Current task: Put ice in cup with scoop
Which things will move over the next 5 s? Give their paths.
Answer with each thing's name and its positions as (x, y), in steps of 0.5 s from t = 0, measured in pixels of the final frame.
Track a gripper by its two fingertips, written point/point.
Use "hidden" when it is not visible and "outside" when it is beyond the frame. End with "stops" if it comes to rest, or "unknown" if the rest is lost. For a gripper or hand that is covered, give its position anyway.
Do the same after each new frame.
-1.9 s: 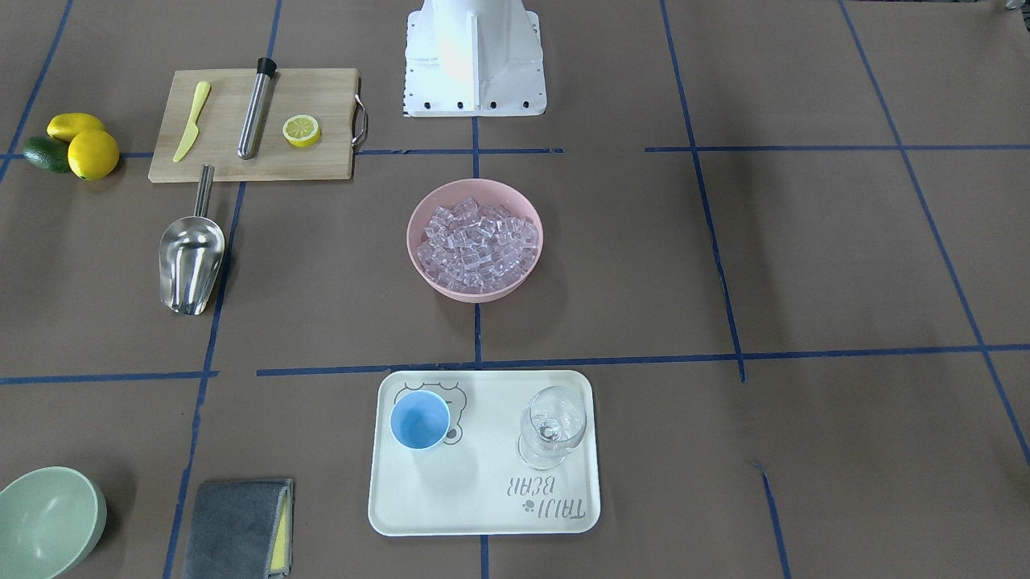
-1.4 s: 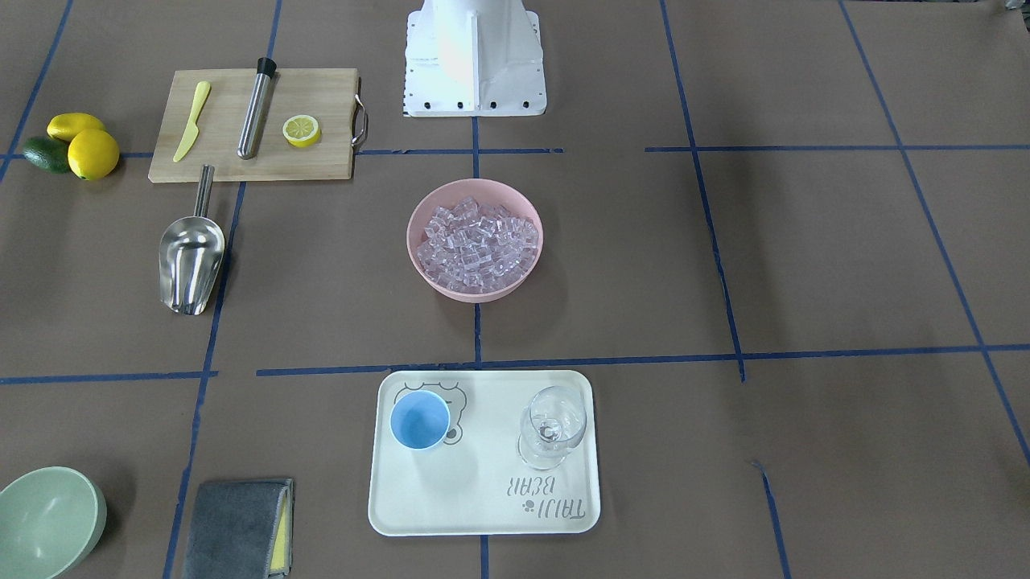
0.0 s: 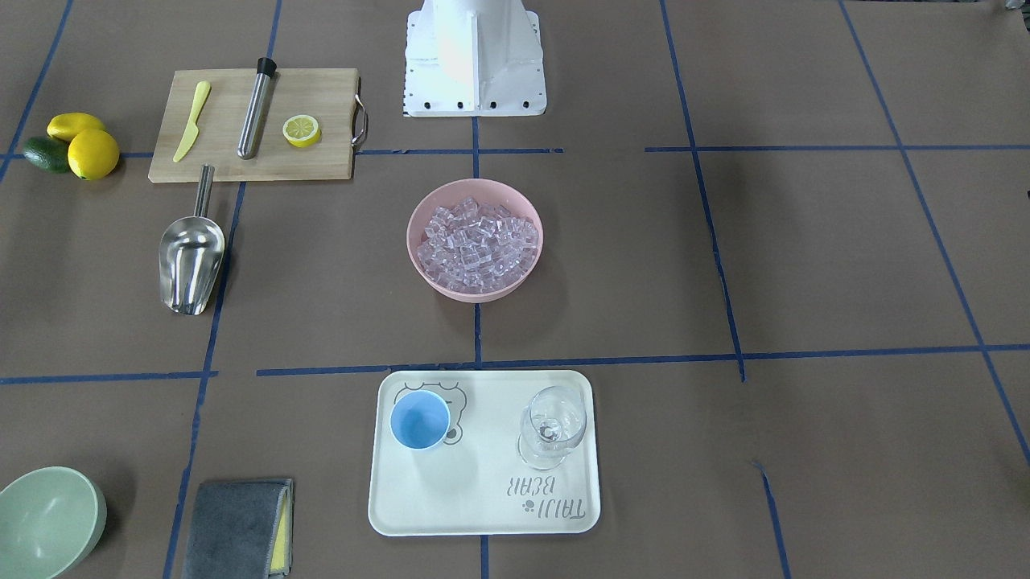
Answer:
robot's left gripper: outside (1012, 255)/(953, 210) (872, 259)/(832, 206) (749, 284)/(724, 231) (654, 292)/(636, 243) (578, 289)/(564, 242) (543, 281)/(530, 234) (536, 278)/(524, 231) stops
robot's right gripper: outside outside outside outside outside (10, 211)/outside (71, 198)/(6, 214) (138, 174)/(76, 184) (216, 166)/(157, 168) (243, 185)/(191, 185) (238, 190)/(194, 190)

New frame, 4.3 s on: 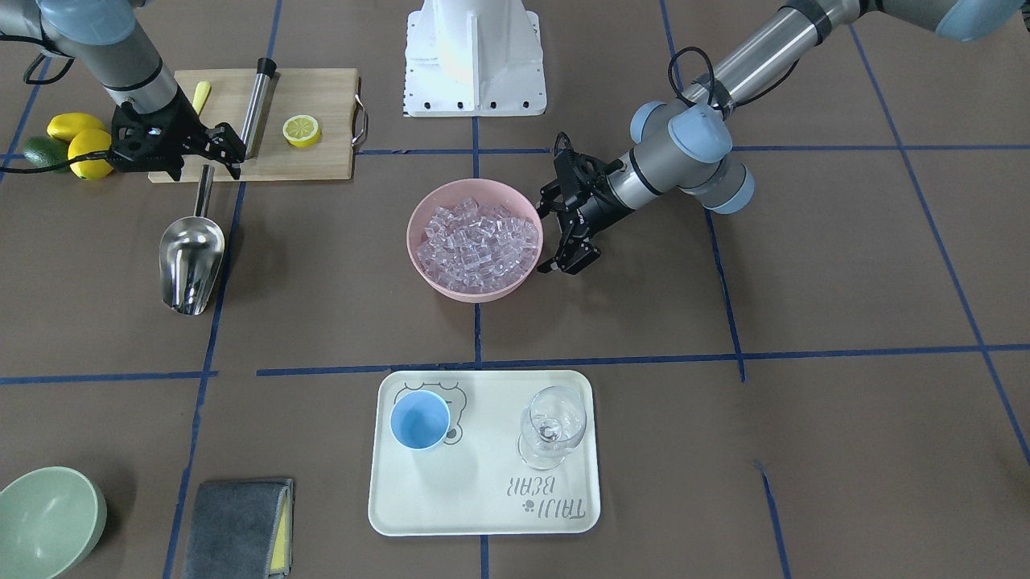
metal scoop: (193, 256) (193, 256) (193, 256) (194, 255) (196, 252) (198, 246) (228, 234) (267, 219) (306, 203) (345, 185) (375, 173)
robot's right gripper: (236, 177)/(181, 178) (242, 189)/(194, 189) (235, 191)/(195, 191) (233, 189)/(197, 189) (216, 180)/(203, 179) (217, 175)/(204, 174) (225, 167)/(212, 170) (222, 168)/(210, 175) (229, 158)/(219, 167) (275, 117)/(265, 126) (297, 96)/(286, 105)

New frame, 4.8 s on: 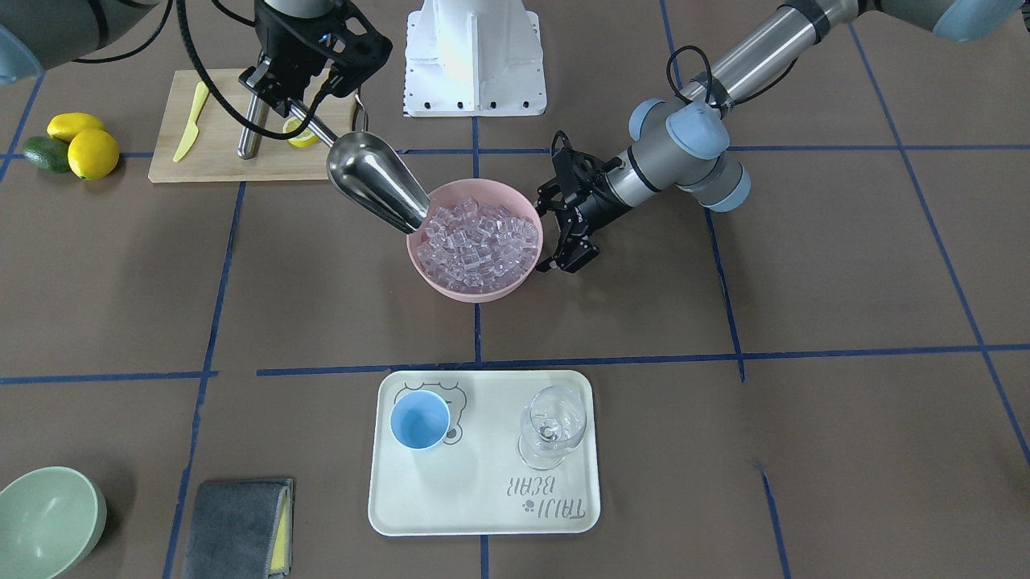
metal scoop: (370, 174) (384, 171) (398, 168) (412, 166) (421, 181) (436, 197) (454, 213) stops
robot's right gripper: (293, 104)/(282, 113) (323, 95)/(313, 104) (334, 83)/(324, 92) (352, 84)/(343, 93) (361, 102)/(353, 111) (381, 133)/(373, 142) (392, 157)/(384, 165) (384, 172)/(377, 181) (376, 179)/(369, 188) (378, 191)/(371, 200) (380, 191)/(374, 200)

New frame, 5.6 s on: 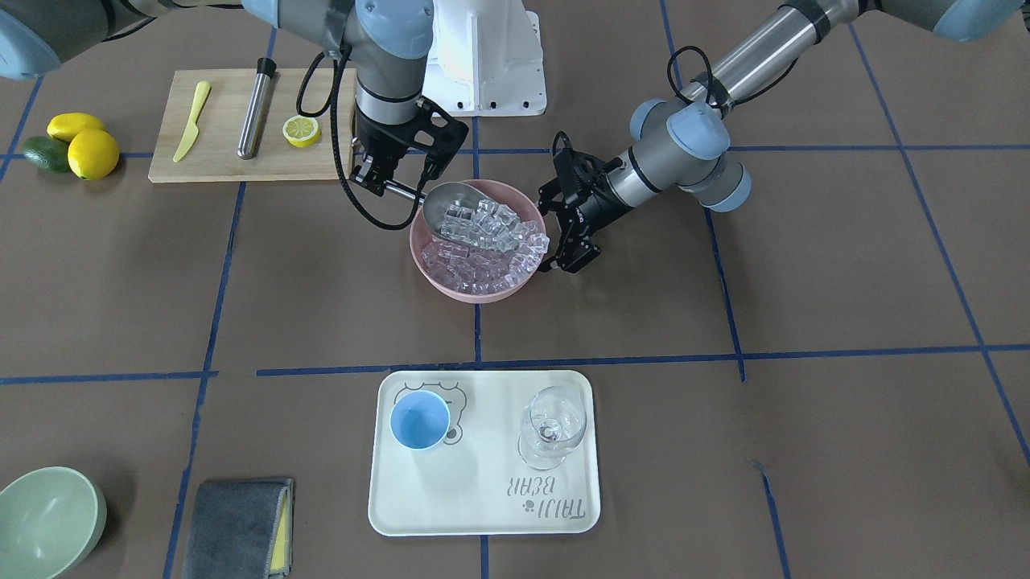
metal scoop: (465, 214) (459, 212) (437, 227) (416, 247) (400, 273) (386, 317) (370, 337) (352, 332) (343, 329) stops
portion of clear ice cubes: (483, 224) (475, 224) (451, 239) (427, 262) (408, 291) (393, 335) (377, 353) (361, 345) (353, 341) (351, 342) (367, 362)
robot's right gripper: (383, 183)/(377, 193) (377, 180)/(369, 189) (368, 175)/(357, 184) (364, 172)/(351, 179) (368, 186)/(353, 190) (362, 231)/(347, 234) (318, 243)/(303, 248) (282, 235)/(267, 242) (263, 230)/(248, 238) (254, 232)/(239, 241) (251, 230)/(236, 239)

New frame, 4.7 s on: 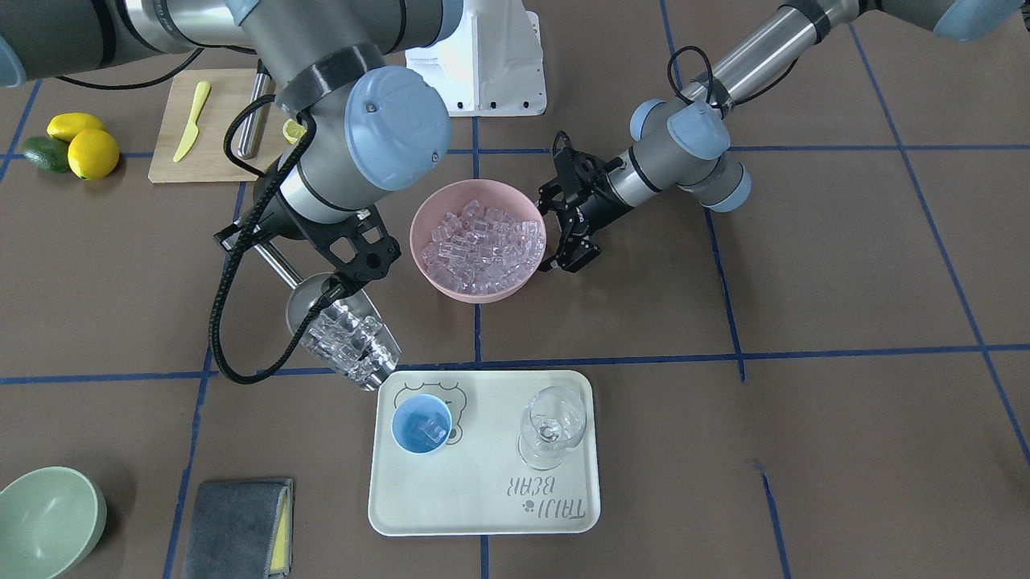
metal scoop: (338, 326) (335, 326) (332, 326) (331, 326) (336, 325) (338, 324) (333, 322) (262, 297) (187, 270) (177, 263) (170, 257)
portion of clear ice cubes: (351, 343) (377, 374) (403, 404) (423, 428) stops
robot's right gripper: (253, 232)/(239, 241) (251, 230)/(237, 240) (243, 232)/(229, 242) (235, 233)/(221, 244) (241, 230)/(227, 241) (254, 223)/(239, 233) (274, 203)/(256, 210) (246, 190)/(228, 194) (204, 173)/(187, 174) (196, 178)/(181, 178) (194, 178)/(180, 178)

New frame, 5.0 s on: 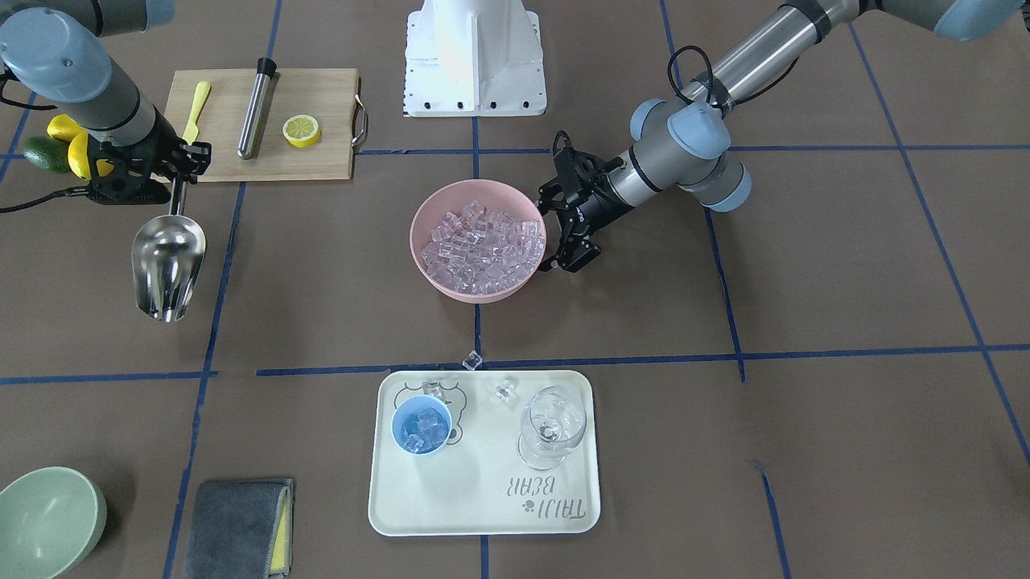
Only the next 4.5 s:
metal scoop: (169, 257) (178, 255) (187, 252) (194, 250) stops
robot's left gripper: (535, 275)/(521, 229) (534, 275)/(521, 229) (534, 275)/(521, 229) (534, 274)/(521, 228) (533, 274)/(521, 228) (535, 275)/(522, 229) (566, 288)/(550, 241) (663, 320)/(639, 270) (827, 368)/(783, 320) outside/(990, 334)
robot's right gripper: (193, 179)/(179, 179) (199, 176)/(185, 176) (207, 177)/(194, 176) (213, 175)/(200, 175) (227, 177)/(195, 176) (240, 197)/(179, 197) (142, 227)/(68, 238) outside outside outside

